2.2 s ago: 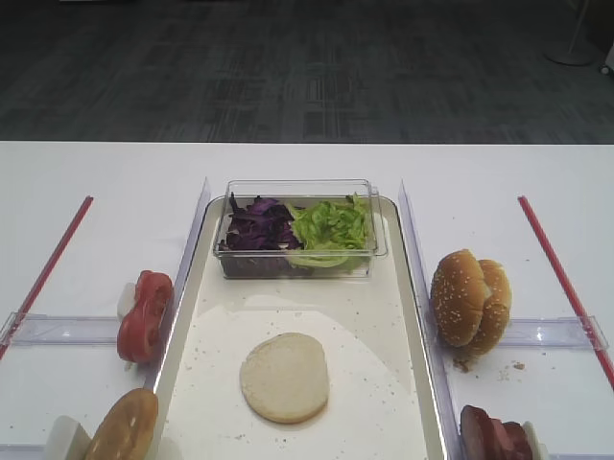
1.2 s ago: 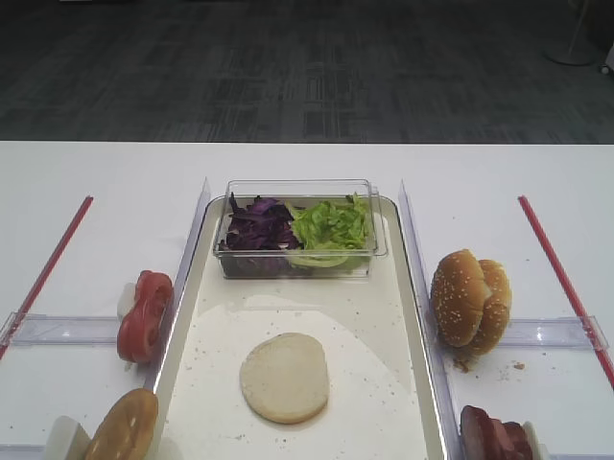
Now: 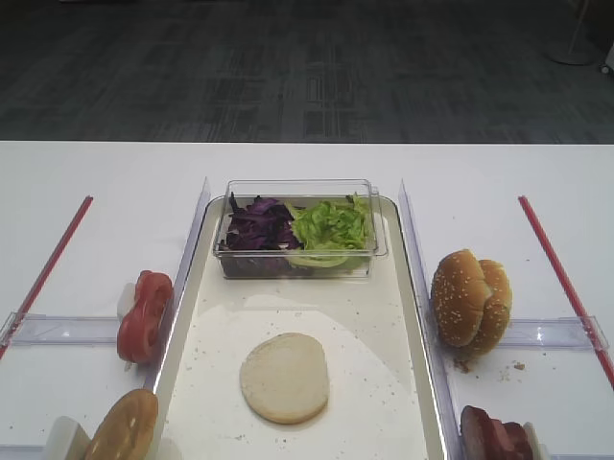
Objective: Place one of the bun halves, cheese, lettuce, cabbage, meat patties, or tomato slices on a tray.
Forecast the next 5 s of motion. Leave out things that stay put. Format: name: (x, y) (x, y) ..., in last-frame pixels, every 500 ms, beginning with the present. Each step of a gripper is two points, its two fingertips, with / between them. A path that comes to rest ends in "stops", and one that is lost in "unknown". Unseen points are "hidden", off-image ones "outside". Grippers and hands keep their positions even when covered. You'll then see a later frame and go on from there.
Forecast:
robot's right gripper: outside (604, 100)/outside (537, 139)/(587, 142) (516, 185)/(562, 188) (515, 188)/(561, 190) (518, 188)/(556, 190) (473, 182)/(508, 180) (393, 185)/(426, 177) (333, 227)/(364, 214) (329, 230)/(359, 215) (319, 219)/(348, 204)

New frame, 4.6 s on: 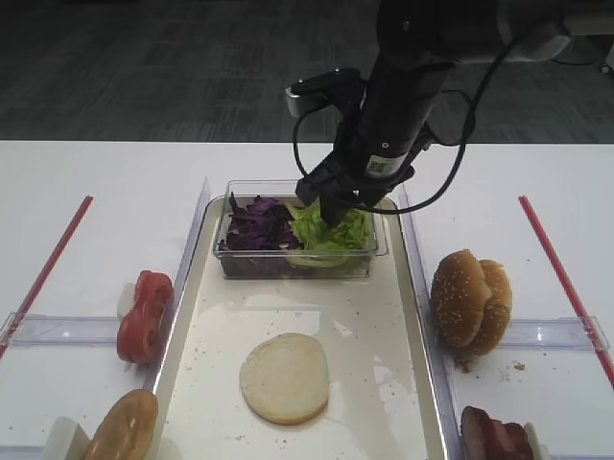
green lettuce leaf: (331, 226) (331, 226) (331, 226) (331, 228) (332, 229) (333, 229) (334, 229) (334, 225) (336, 216) (328, 189) (323, 166)
robot's right gripper: (326, 226)/(357, 210) (316, 220)/(345, 205) (307, 230)/(334, 216) (309, 242)/(336, 228) (316, 242)/(337, 231) (322, 238)/(333, 232) (327, 236)/(330, 234) (327, 233)/(330, 231) (332, 216)/(335, 214) (325, 179)/(328, 178) (317, 153)/(321, 152)

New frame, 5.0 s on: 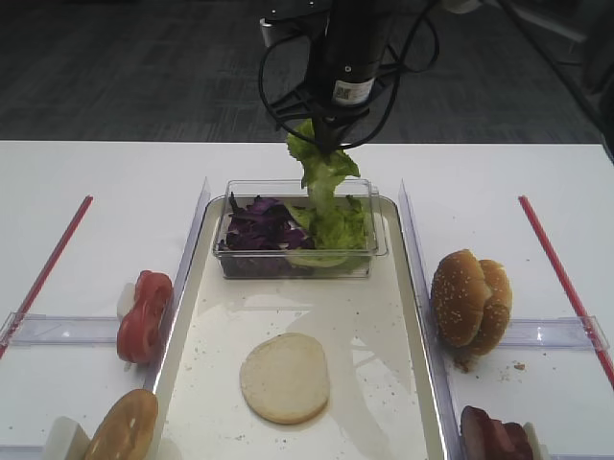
green lettuce leaf: (322, 164) (317, 164) (313, 173) (311, 190) (303, 233) (294, 278) (286, 322) (286, 332) (285, 353) (286, 364) (291, 365)
robot's right gripper: (317, 152)/(321, 151) (314, 153)/(317, 152) (310, 144)/(314, 143) (307, 171)/(311, 170) (292, 222)/(295, 219) (258, 278)/(263, 274) (269, 308)/(273, 305) (270, 316)/(274, 312) (272, 343)/(275, 339) (266, 356)/(270, 352) (282, 351)/(286, 348)

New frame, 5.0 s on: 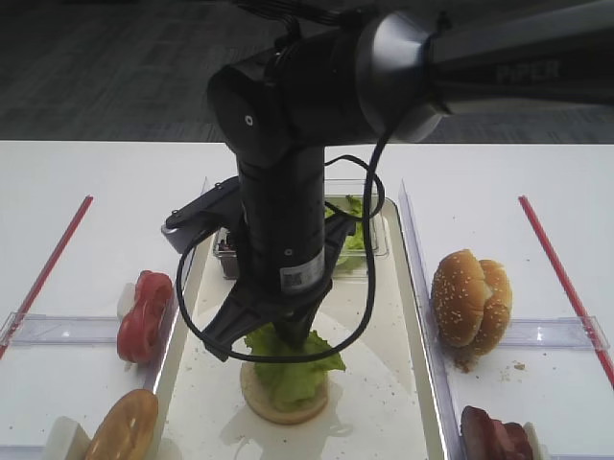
green lettuce leaf: (292, 365) (288, 375) (287, 377) (284, 382) (282, 385) (279, 387) (277, 388) (276, 389) (276, 389) (274, 388) (272, 386)
robot's right gripper: (283, 351)/(287, 348) (279, 365)/(283, 361) (280, 368)/(283, 364) (273, 376)/(284, 364) (277, 373)/(301, 345) (277, 371)/(316, 327) (279, 373)/(322, 322) (279, 376)/(324, 322) (279, 375)/(325, 322) (277, 372)/(323, 328) (266, 337)/(313, 296)

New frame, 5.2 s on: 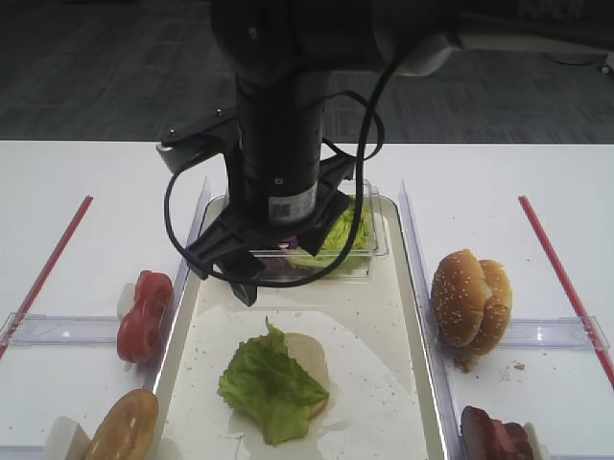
robot's right gripper: (247, 307)/(296, 268) (223, 267)/(275, 231) (242, 245)/(292, 212) (353, 180)/(399, 163) (456, 148)/(505, 140) (537, 138)/(589, 133) (545, 138)/(596, 134) (557, 167)/(610, 163) (596, 174)/outside outside outside

